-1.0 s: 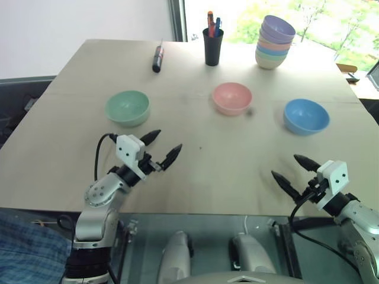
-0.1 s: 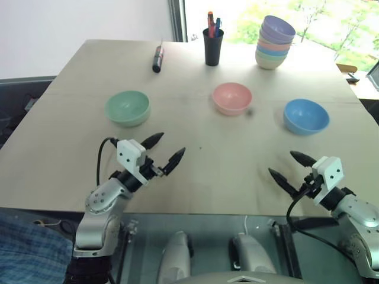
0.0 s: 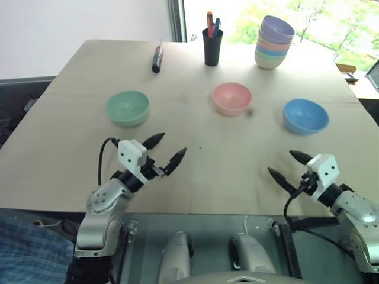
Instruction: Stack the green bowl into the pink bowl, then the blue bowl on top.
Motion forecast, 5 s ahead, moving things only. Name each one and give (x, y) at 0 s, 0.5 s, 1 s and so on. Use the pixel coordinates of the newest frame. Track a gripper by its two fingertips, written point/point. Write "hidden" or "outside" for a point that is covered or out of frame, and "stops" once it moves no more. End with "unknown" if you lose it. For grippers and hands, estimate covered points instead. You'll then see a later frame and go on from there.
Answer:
pink bowl: (232, 98) (232, 98) (232, 98) (237, 94) (227, 115) (215, 144) (213, 148) stops
left gripper: (165, 133)/(187, 147) (160, 129)/(183, 143) (154, 126)/(180, 139) (150, 125)/(177, 138) (159, 123)/(185, 140) (166, 123)/(190, 141) (171, 124)/(193, 142) (174, 110)/(197, 125) (131, 109)/(147, 117) (134, 109)/(146, 118) (136, 109)/(146, 118)
right gripper: (289, 151)/(268, 167) (267, 129)/(253, 146) (245, 107)/(238, 125) (238, 104)/(236, 112) (233, 124)/(232, 131) (232, 143)/(232, 157) (243, 128)/(246, 158) (252, 114)/(241, 146) (279, 112)/(266, 143) (279, 110)/(265, 141) (280, 108)/(264, 140)

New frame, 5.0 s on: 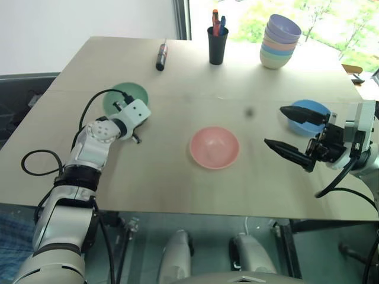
green bowl: (126, 102) (181, 85) (214, 131) (210, 141) (212, 145) stops
blue bowl: (306, 117) (306, 117) (306, 117) (306, 117) (309, 118) (306, 117) (306, 115) (248, 104) (217, 127) (214, 143) (214, 143)
left gripper: (136, 109)/(146, 118) (188, 99)/(195, 109) (219, 134)/(214, 150) (214, 96)/(220, 131) (194, 95)/(207, 121) (189, 99)/(204, 128) (181, 100)/(197, 128) (143, 109)/(160, 131) (137, 115)/(154, 137) (142, 117)/(158, 138) (151, 124)/(167, 144)
right gripper: (280, 108)/(264, 140) (277, 111)/(261, 142) (277, 110)/(261, 141) (282, 111)/(265, 139) (312, 108)/(294, 131) (306, 118)/(296, 135) (301, 121)/(293, 130) (251, 118)/(240, 130) (214, 140)/(213, 153) (254, 115)/(247, 139) (294, 135)/(284, 154)

